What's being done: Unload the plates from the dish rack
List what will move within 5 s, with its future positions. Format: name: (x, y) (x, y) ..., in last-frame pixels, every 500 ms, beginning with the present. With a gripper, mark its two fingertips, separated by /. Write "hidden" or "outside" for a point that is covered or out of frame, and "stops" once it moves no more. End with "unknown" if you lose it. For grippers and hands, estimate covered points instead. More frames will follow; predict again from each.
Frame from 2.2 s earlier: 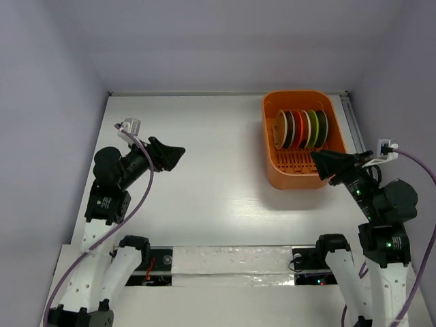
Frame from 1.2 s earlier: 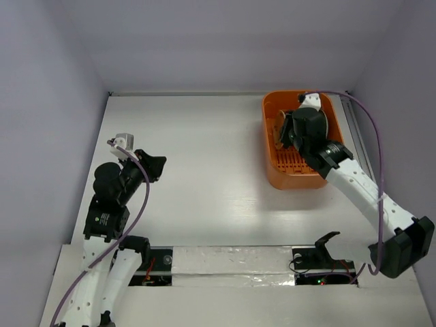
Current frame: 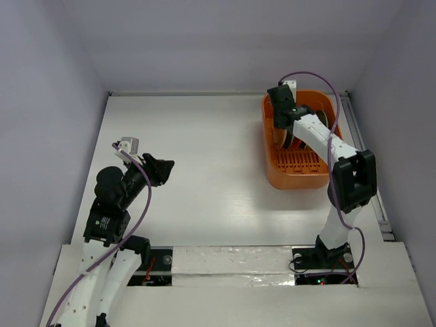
cream plate with small floral marks: (281, 129) (278, 126) (274, 120) (264, 101) (193, 154) (192, 163) stops
right gripper: (277, 126)/(285, 126) (276, 124)/(282, 124) (275, 120)/(278, 120) (271, 111)/(274, 108) (203, 153)/(202, 148) (205, 163)/(204, 156) (222, 157)/(224, 146) (269, 123)/(277, 119) (280, 127)/(289, 127) (284, 126)/(290, 126) (284, 122)/(287, 122)

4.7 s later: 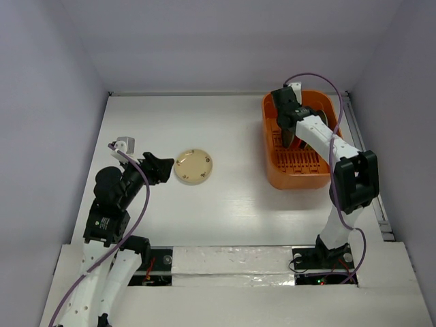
blue patterned plate: (288, 129) (283, 123) (279, 103) (206, 138) (186, 156) (192, 163) stops
orange plate: (296, 129) (296, 129) (296, 129) (296, 129) (296, 129) (296, 129) (296, 129) (296, 129) (296, 129) (295, 129) (270, 116)
right gripper: (285, 125)/(289, 125) (283, 121)/(287, 121) (283, 115)/(286, 111) (220, 142)/(219, 138) (203, 157)/(201, 154) (207, 164)/(204, 161) (240, 148)/(240, 146) (287, 125)/(295, 124) (290, 129)/(298, 129) (291, 129)/(295, 129) (276, 121)/(279, 119)

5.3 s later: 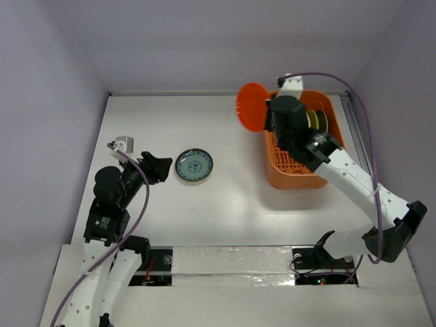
orange plate: (253, 107) (196, 150) (189, 162) (192, 164) stops
cream plate with dark patch: (303, 129) (303, 129) (303, 129) (303, 129) (303, 129) hidden (303, 128) (302, 128) (277, 123) (229, 123) (192, 151)
right gripper: (265, 117)/(268, 113) (213, 155)/(211, 152) (204, 166)/(201, 163) (221, 159)/(214, 151) (260, 145)/(263, 139) (290, 136)/(298, 135) (296, 128)/(303, 128) (297, 127)/(301, 127) (281, 125)/(282, 123) (247, 127)/(245, 123) (211, 152)/(208, 149)

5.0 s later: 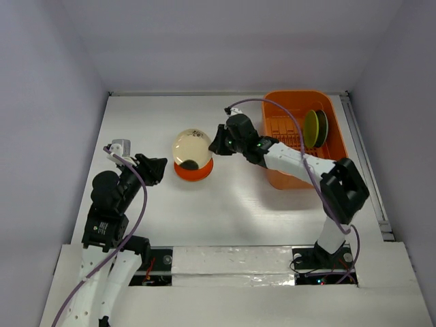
cream plate with dark patch: (192, 150) (190, 159) (194, 162) stops
lime green plate: (311, 129) (311, 129) (311, 129) (311, 129) (311, 129) (311, 128) (309, 122) (294, 100) (210, 128) (195, 157) (195, 162)
right gripper: (211, 151)/(208, 148) (207, 160)/(205, 157) (217, 160)/(213, 154) (253, 145)/(256, 136) (301, 132)/(310, 132) (305, 126)/(312, 126) (306, 122)/(309, 122) (301, 113)/(303, 110) (229, 130)/(227, 127) (211, 157)/(207, 154) (228, 157)/(225, 153)

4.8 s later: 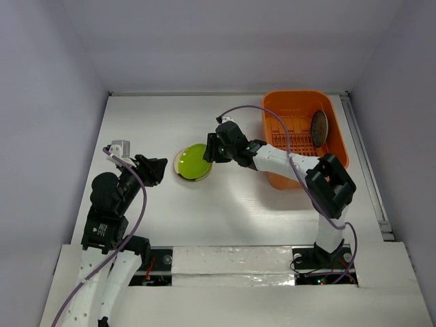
blue patterned plate: (320, 128) (320, 128) (320, 128) (319, 127) (316, 121) (298, 101) (228, 129) (194, 153) (194, 159) stops
left gripper: (168, 159)/(163, 159) (167, 163)/(163, 161) (168, 166)/(165, 164) (172, 168)/(165, 165) (174, 168)/(165, 166) (173, 168)/(164, 166) (170, 166)/(161, 164) (168, 163)/(157, 162) (166, 162)/(155, 161) (167, 161)/(152, 161) (157, 157)/(135, 156)
right gripper: (209, 162)/(203, 158) (265, 146)/(267, 144) (307, 134)/(315, 133) (312, 128)/(317, 128) (311, 122)/(314, 122) (299, 114)/(301, 111) (242, 139)/(241, 136) (212, 158)/(209, 155) (210, 163)/(204, 161) (219, 166)/(211, 158) (277, 149)/(284, 143)

